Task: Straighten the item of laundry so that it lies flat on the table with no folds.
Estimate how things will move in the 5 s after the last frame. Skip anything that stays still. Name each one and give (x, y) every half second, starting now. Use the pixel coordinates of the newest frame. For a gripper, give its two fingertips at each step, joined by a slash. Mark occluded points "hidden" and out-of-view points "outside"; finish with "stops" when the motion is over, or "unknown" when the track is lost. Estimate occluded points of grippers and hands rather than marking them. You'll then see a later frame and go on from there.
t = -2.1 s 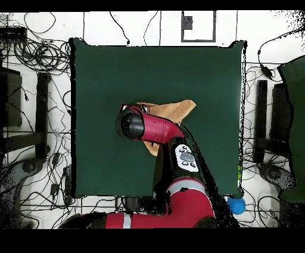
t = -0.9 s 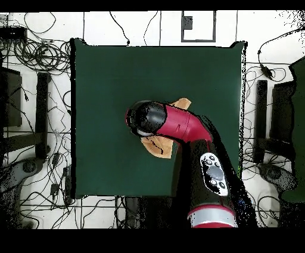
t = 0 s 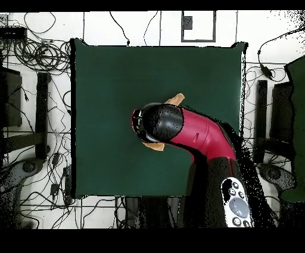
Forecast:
tan towel: (160, 120) (160, 120) (165, 119) (176, 114) (180, 114) (181, 113) (181, 112) (182, 112) (181, 112) (180, 109) (177, 103)
gripper: (149, 118)/(149, 118) (152, 121)/(152, 121) (172, 119)/(172, 119) (201, 108)/(201, 108) (206, 105)/(206, 105) (204, 97)/(204, 97) (203, 95)/(203, 95) (203, 95)/(203, 95) (203, 94)/(203, 94) (197, 95)/(197, 95) (182, 98)/(182, 98)

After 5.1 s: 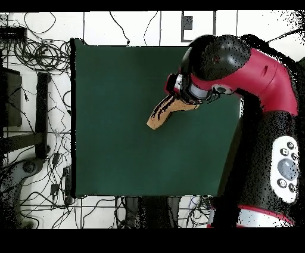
tan towel: (176, 101) (176, 98) (181, 104) (181, 104) (186, 105) (185, 106) (184, 105) (186, 94) (197, 89) (216, 75) (228, 62)
gripper: (180, 98)/(180, 98) (185, 96)/(185, 96) (187, 100)/(187, 100) (188, 101)/(188, 101) (195, 99)/(195, 99) (192, 96)/(192, 96) (190, 93)/(190, 93) (194, 88)/(194, 88) (204, 80)/(204, 80) (229, 61)/(229, 61) (243, 42)/(243, 42)

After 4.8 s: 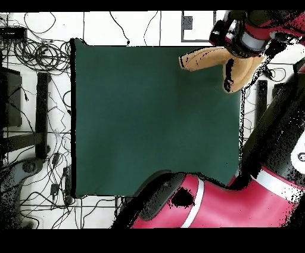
tan towel: (227, 65) (229, 60) (220, 57) (206, 56) (197, 63) stops
gripper: (237, 49)/(237, 49) (248, 40)/(248, 40) (242, 33)/(242, 33) (230, 25)/(230, 25) (229, 24)/(246, 26) (238, 21)/(256, 24) (242, 17)/(259, 19) (252, 12)/(268, 16) (236, 25)/(249, 30) (217, 40)/(229, 46) (204, 56)/(214, 63)

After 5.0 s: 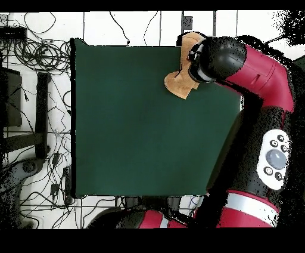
gripper: (203, 55)/(213, 61) (215, 34)/(224, 41) (216, 34)/(225, 41) (205, 39)/(213, 45) (197, 41)/(205, 47) (193, 41)/(201, 47) (188, 43)/(196, 49) (174, 50)/(182, 57) (162, 64)/(170, 69) (158, 76)/(165, 81) (167, 84)/(175, 88)

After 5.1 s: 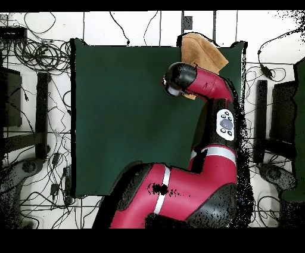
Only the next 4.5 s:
tan towel: (198, 63) (204, 59) (207, 53) (200, 51) (187, 53) stops
gripper: (169, 83)/(177, 87) (184, 78)/(192, 82) (194, 66)/(203, 70) (200, 60)/(209, 64) (202, 56)/(211, 60) (203, 56)/(212, 60) (208, 59)/(208, 59) stops

